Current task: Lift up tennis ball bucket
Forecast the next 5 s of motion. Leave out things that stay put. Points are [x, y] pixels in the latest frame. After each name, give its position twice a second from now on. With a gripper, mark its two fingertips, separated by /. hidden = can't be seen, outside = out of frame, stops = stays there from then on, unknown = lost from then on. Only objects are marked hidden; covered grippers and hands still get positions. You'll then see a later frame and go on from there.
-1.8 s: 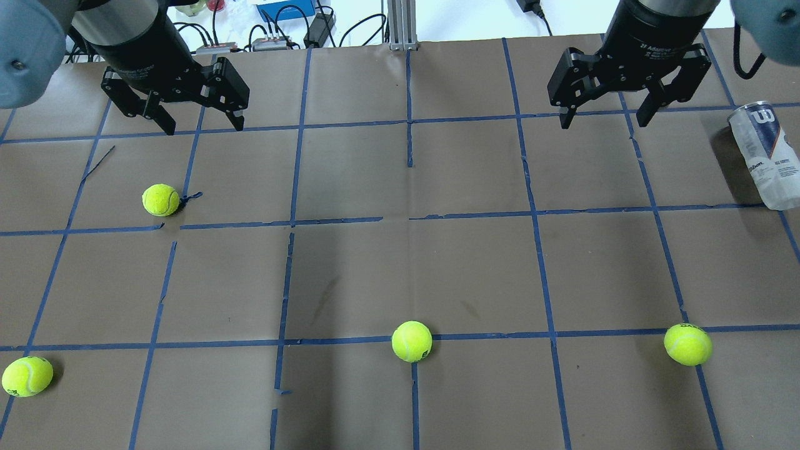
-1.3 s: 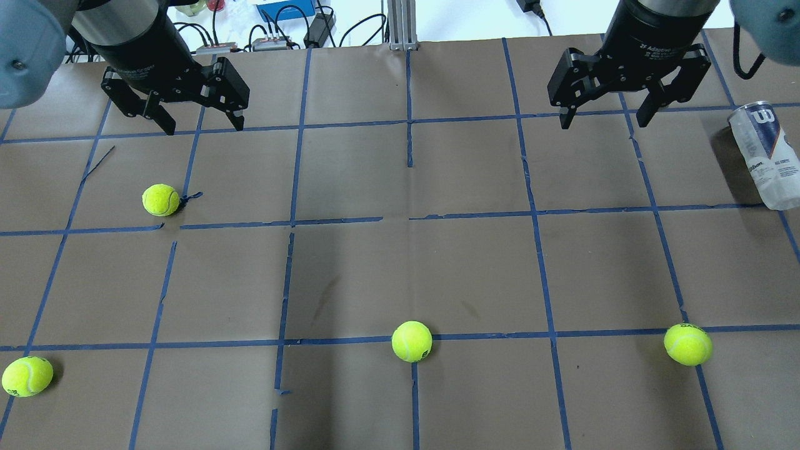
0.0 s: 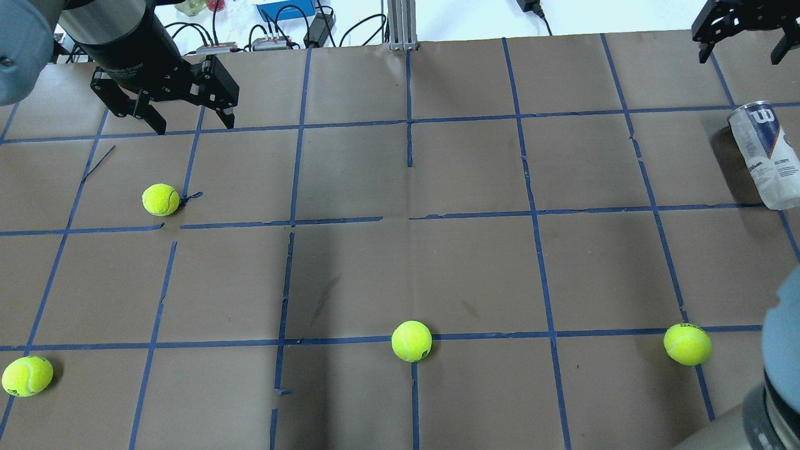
white tennis ball can: [768, 155] [768, 155] [768, 155] [768, 155] [766, 155] [757, 143] [741, 122] [667, 97] [562, 101] [483, 124] [416, 146]
robot's right gripper: [727, 53]/[792, 52] [768, 62]/outside [749, 80]/[799, 76] [736, 105]/[781, 101] [726, 117]/[769, 114] [728, 111]/[762, 109] [708, 81]/[740, 77] [603, 58]/[632, 44] [472, 92]/[489, 65] [394, 142]/[405, 110] [351, 166]/[352, 132]

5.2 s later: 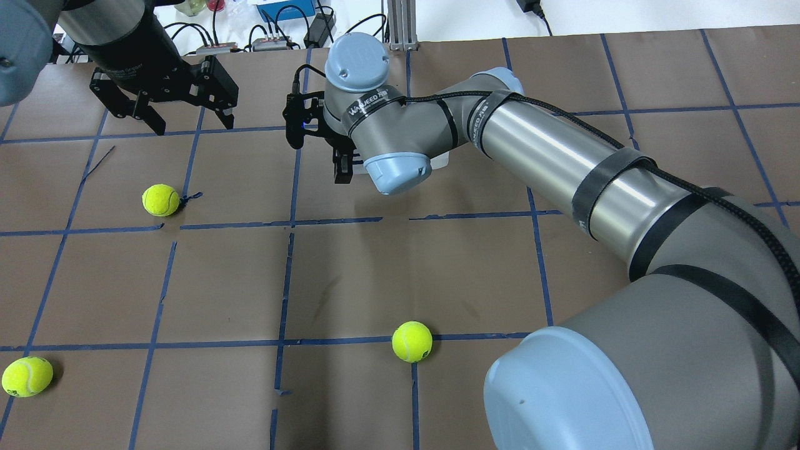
white tennis ball can: [394, 153] [378, 176] [375, 197] [374, 191] [374, 190] [374, 192] [374, 193] [374, 193] [374, 192] [378, 190] [368, 171]
robot's left gripper: [166, 129]/[229, 124] [166, 129]/[228, 124] [166, 129]/[229, 123] [161, 123]/[224, 116] [190, 145]/[243, 131] [240, 171]/[283, 156] [276, 193]/[312, 180] [309, 197]/[338, 179] [321, 195]/[347, 176] [330, 197]/[350, 181] [340, 177]/[345, 173]
robot's right gripper: [340, 174]/[340, 140] [324, 192]/[327, 158] [325, 201]/[331, 160] [390, 142]/[403, 98] [513, 94]/[540, 53] [576, 115]/[627, 89] [577, 111]/[643, 107] [577, 107]/[645, 111] [577, 110]/[644, 115] [573, 111]/[642, 117] [564, 109]/[633, 120]

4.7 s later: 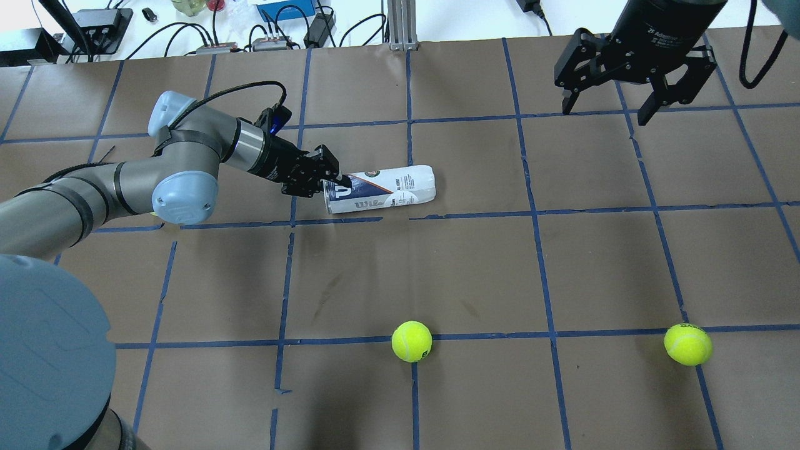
white tennis ball can: [380, 189] [356, 155] [332, 121] [323, 114] [326, 115] [338, 122] stops
robot's left gripper: [337, 190]/[348, 182] [337, 153]/[338, 152] [327, 98]/[329, 97] [321, 90]/[323, 90] [337, 98]/[340, 98] [353, 110]/[355, 110] [348, 107]/[370, 112] [301, 77]/[352, 85] [216, 103]/[275, 107] [182, 140]/[242, 142] [173, 145]/[233, 146]
robot's right gripper: [568, 110]/[636, 120] [563, 106]/[630, 118] [562, 106]/[630, 117] [562, 102]/[629, 109] stops

